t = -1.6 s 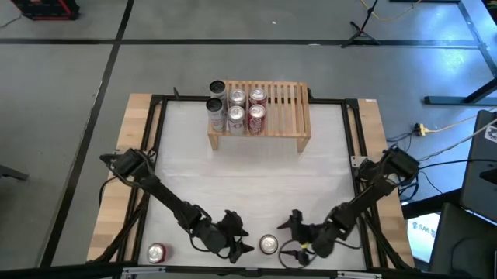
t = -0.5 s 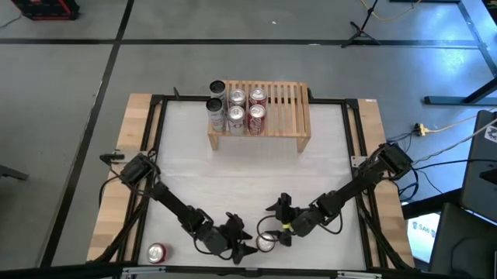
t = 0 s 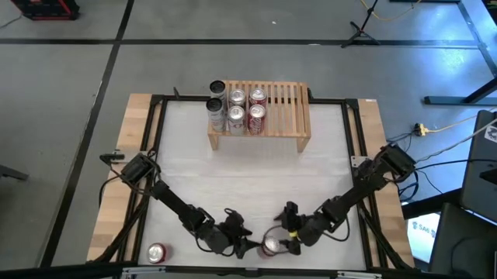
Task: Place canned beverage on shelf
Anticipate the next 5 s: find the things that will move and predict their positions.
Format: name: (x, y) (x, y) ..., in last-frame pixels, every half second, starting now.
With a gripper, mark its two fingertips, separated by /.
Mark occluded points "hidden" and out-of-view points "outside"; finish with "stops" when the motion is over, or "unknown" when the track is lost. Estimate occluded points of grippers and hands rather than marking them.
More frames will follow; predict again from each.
red soda can: (269, 247) (266, 253) (263, 257) (263, 257) (263, 256) (266, 244) (269, 220) (268, 185) (266, 169) (263, 170) (261, 171)
robot's left gripper: (253, 232)/(259, 242) (253, 233)/(259, 243) (250, 240)/(255, 250) (250, 240)/(255, 250) (251, 238)/(256, 249) (246, 240)/(251, 252) (232, 219)/(236, 231) (243, 188)/(242, 203) (250, 166)/(251, 180) (255, 169)/(257, 184) (255, 169)/(257, 184)
robot's right gripper: (273, 242)/(273, 221) (279, 252)/(277, 232) (274, 258)/(271, 235) (274, 270)/(271, 247) (259, 265)/(258, 242) (260, 264)/(258, 248) (269, 232)/(266, 215) (267, 193)/(263, 178) (264, 175)/(261, 160) (263, 178)/(259, 164) (261, 179)/(257, 165)

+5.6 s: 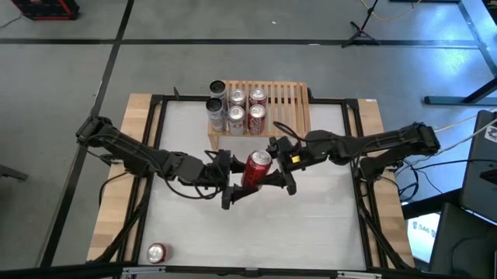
red soda can: (256, 170) (252, 175) (246, 164) (244, 161) (243, 158) (255, 154) (273, 147) (288, 122) (286, 108) (282, 105) (281, 105)
robot's left gripper: (255, 170)/(257, 189) (260, 178)/(259, 193) (253, 169)/(256, 182) (247, 156)/(253, 169) (248, 158)/(254, 171) (247, 157)/(254, 172) (234, 172)/(235, 192) (233, 169)/(234, 187) (235, 156)/(240, 171) (236, 153)/(241, 167) (236, 152)/(241, 167)
robot's right gripper: (255, 180)/(251, 166) (250, 183)/(246, 170) (258, 179)/(254, 160) (245, 163)/(245, 147) (234, 160)/(235, 144) (232, 156)/(233, 143) (264, 151)/(263, 136) (279, 125)/(278, 112) (276, 111)/(274, 99) (273, 109)/(271, 98) (272, 108)/(270, 96)

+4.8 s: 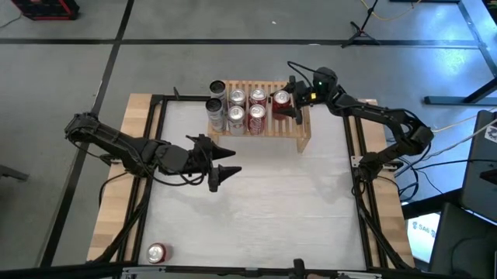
red soda can: (159, 253) (159, 253) (159, 253) (159, 253) (159, 253) (159, 253) (159, 253) (162, 253) (164, 253) (181, 251) (199, 243)
robot's left gripper: (236, 153)/(241, 168) (236, 152)/(241, 166) (236, 152)/(241, 166) (237, 159)/(240, 175) (210, 201)/(206, 220) (156, 237)/(160, 256) (137, 242)/(137, 263) (145, 249)/(143, 268) (161, 245)/(159, 263) (180, 240)/(178, 258) (195, 234)/(195, 252)
robot's right gripper: (273, 108)/(271, 96) (271, 107)/(270, 92) (278, 92)/(276, 74) (279, 156)/(269, 137) (271, 216)/(267, 193) (258, 240)/(255, 215) (224, 243)/(222, 219) (199, 247)/(199, 224) (198, 250)/(199, 227) stops

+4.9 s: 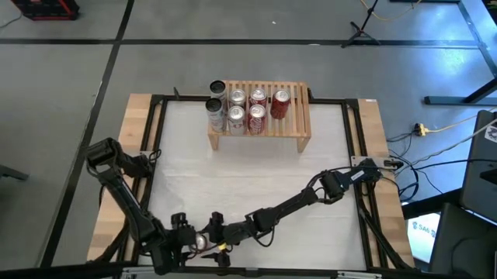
red soda can: (199, 243) (200, 241) (198, 219) (216, 196) (257, 164) (284, 134) (282, 122) stops
robot's left gripper: (192, 233)/(193, 251) (199, 233)/(199, 251) (183, 234)/(180, 253) (182, 216)/(177, 235) (199, 196)/(199, 213) (207, 182)/(210, 197) (210, 175)/(213, 190) (210, 173)/(214, 188) (211, 174)/(215, 189) (211, 174)/(215, 188) (217, 162)/(222, 175)
robot's right gripper: (200, 255)/(199, 233) (199, 248)/(199, 233) (198, 243)/(198, 227) (212, 208)/(211, 189) (261, 172)/(258, 153) (285, 140)/(285, 125) (281, 127)/(283, 115) (278, 127)/(280, 115) (277, 129)/(279, 114) (282, 121)/(284, 103) (290, 118)/(290, 101)

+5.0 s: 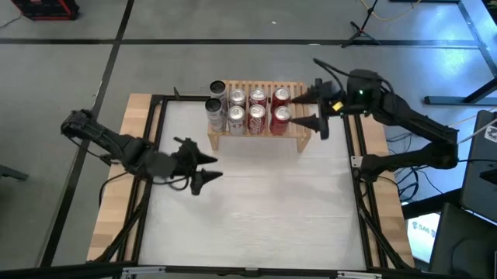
robot's left gripper: (217, 162)/(222, 175) (214, 144)/(214, 144) (191, 138)/(191, 138) (186, 143)/(186, 143) (187, 150)/(187, 150) (190, 152)/(190, 152) (194, 155)/(194, 155) (197, 158)/(197, 158) stops
robot's right gripper: (290, 118)/(290, 101) (291, 147)/(291, 147) (303, 142)/(302, 141) (302, 151)/(302, 150) (306, 155)/(306, 154) (306, 158)/(306, 157) (316, 157)/(315, 156) (312, 160)/(312, 160) (312, 163)/(312, 162) stops

